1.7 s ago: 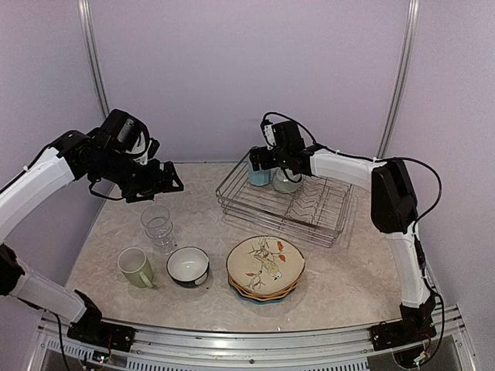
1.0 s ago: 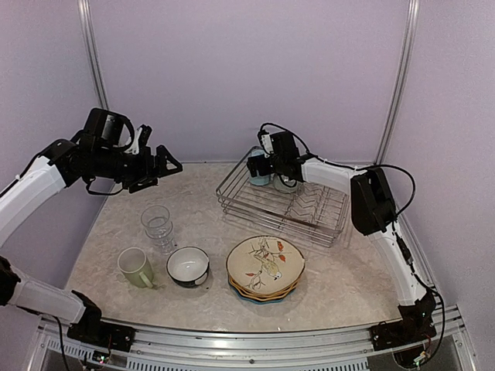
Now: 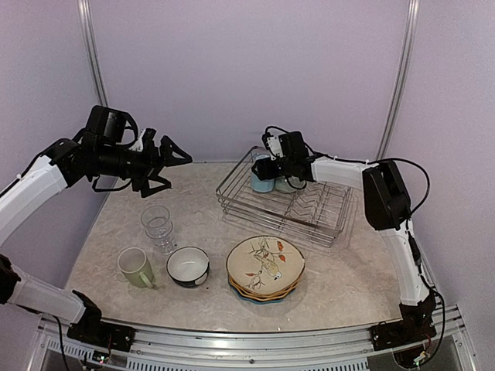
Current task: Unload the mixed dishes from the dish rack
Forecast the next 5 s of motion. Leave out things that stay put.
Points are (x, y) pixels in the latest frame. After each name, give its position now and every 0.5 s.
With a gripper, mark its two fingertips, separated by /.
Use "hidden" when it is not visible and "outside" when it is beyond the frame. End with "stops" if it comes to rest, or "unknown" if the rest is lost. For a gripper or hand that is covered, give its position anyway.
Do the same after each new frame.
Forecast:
light blue mug: (263, 175) (272, 169) (272, 159) (272, 153) (272, 148) (269, 156) (259, 168) (221, 193) (204, 210) (198, 224) (197, 228)
robot's left gripper: (171, 184)/(191, 160) (194, 182)/(212, 157) (217, 170)/(232, 146) (234, 163)/(239, 135) (256, 159)/(255, 137) (262, 150)/(262, 146) (252, 159)/(253, 157) (223, 174)/(225, 172) (211, 213)/(213, 212) (208, 223)/(210, 223) (198, 225)/(215, 225)
robot's right gripper: (254, 169)/(270, 165) (264, 160)/(280, 161) (273, 148)/(283, 153) (278, 141)/(282, 148) (275, 138)/(276, 145) (275, 148)/(275, 153) (274, 153)/(278, 156) (283, 153)/(293, 154) (284, 159)/(302, 159) (280, 161)/(304, 157) (276, 177)/(298, 168)

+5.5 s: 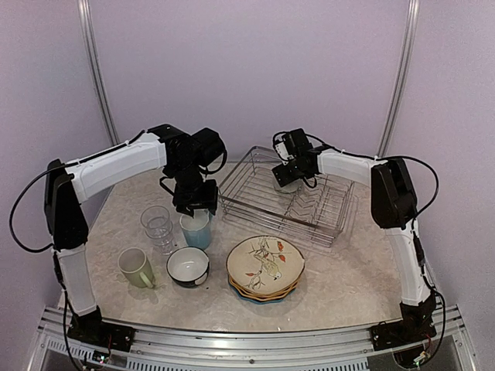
pale green bowl: (287, 180) (287, 180) (286, 180) (281, 177) (269, 177) (270, 181) (266, 180) (264, 179) (263, 179) (246, 181) (200, 177)
robot's left gripper: (194, 215)/(214, 214) (193, 210)/(214, 208) (191, 208)/(213, 206) (186, 204)/(211, 200) (197, 195)/(220, 184) (226, 173)/(241, 153) (243, 181)/(253, 159) (257, 181)/(259, 162) (260, 169)/(260, 165) (262, 172)/(262, 171) (242, 138)/(243, 137)
robot's right gripper: (278, 179)/(295, 170) (279, 175)/(293, 168) (280, 173)/(290, 168) (278, 170)/(289, 166) (269, 167)/(279, 166) (274, 171)/(282, 173) (271, 167)/(277, 171) (273, 168)/(277, 171) (273, 167)/(276, 170) (281, 158)/(287, 160) (291, 159)/(307, 159)

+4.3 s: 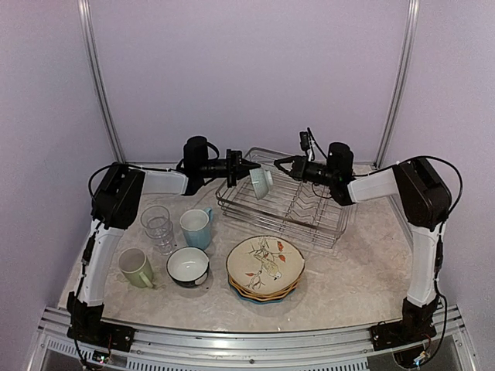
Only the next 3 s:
pale green bowl: (261, 182) (215, 179) (169, 175) (168, 219) (180, 250) (186, 263) (187, 263)
robot's left gripper: (260, 169)/(260, 168) (260, 153)/(260, 152) (184, 164)/(185, 164) (182, 232)/(184, 232) (200, 258)/(201, 258) (190, 261)/(207, 267) (159, 159)/(190, 152)
robot's right gripper: (276, 163)/(277, 163) (291, 155)/(306, 155) (291, 160)/(308, 159) (291, 160)/(309, 159) (293, 165)/(312, 163) (305, 153)/(326, 151) (357, 145)/(379, 141)

